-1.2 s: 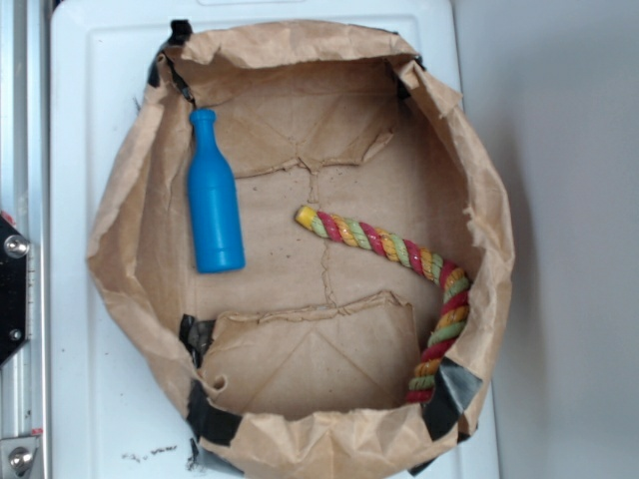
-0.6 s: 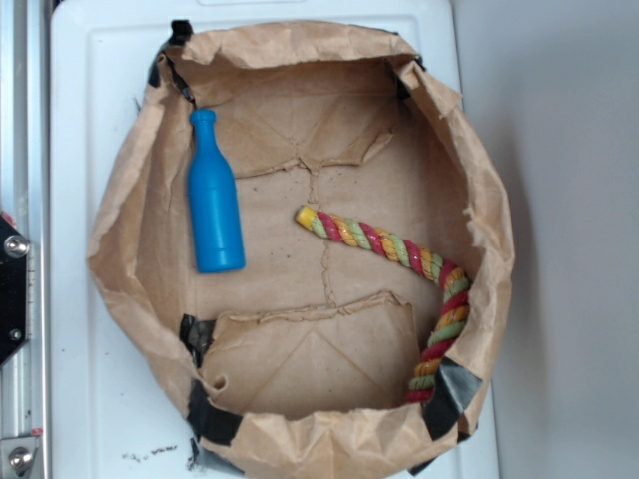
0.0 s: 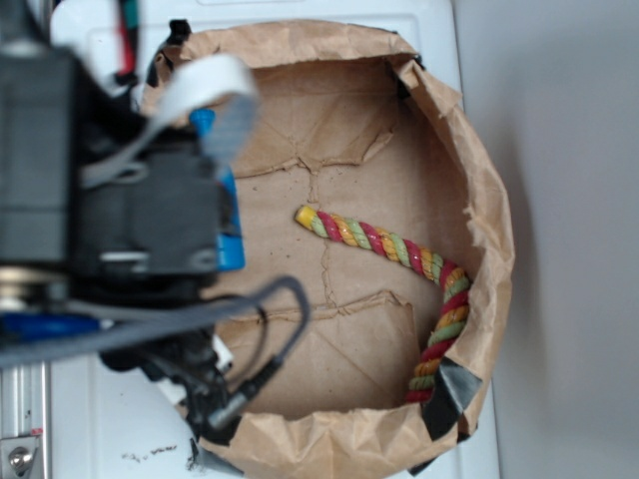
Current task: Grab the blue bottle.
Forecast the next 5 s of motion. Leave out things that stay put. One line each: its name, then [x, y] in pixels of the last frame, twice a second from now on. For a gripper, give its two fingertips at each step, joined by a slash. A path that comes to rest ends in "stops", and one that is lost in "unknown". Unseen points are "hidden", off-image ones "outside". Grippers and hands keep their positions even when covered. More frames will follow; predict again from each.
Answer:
black robot gripper: [180, 319]/[150, 215] [101, 290]/[68, 201] [101, 286]/[69, 200] [156, 279]/[120, 196] [260, 259]/[211, 181] [285, 244]/[228, 173] [310, 230]/[245, 165] [280, 235]/[212, 174] [256, 238]/[185, 186] [250, 232]/[181, 192] [244, 226]/[183, 193]

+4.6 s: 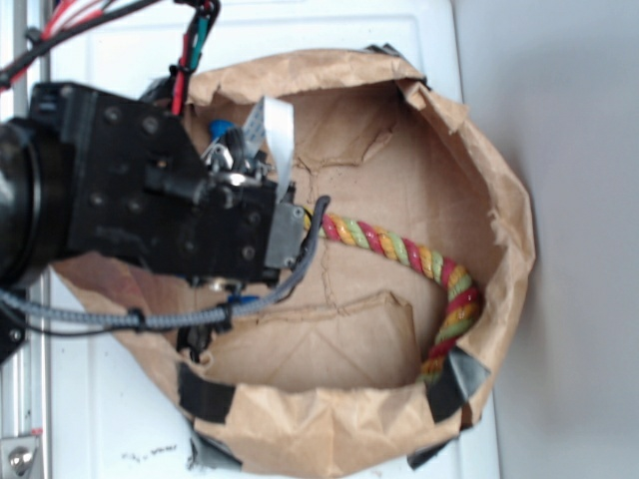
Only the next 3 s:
blue plastic bottle: [213, 206] [211, 206] [209, 206] [214, 204] [213, 197] [229, 213] [250, 236]
black robot gripper: [250, 230]/[183, 192] [243, 225]/[183, 194] [237, 220]/[184, 196] [240, 215]/[190, 193] [239, 209]/[189, 185] [258, 232]/[202, 199] [280, 261]/[220, 220]

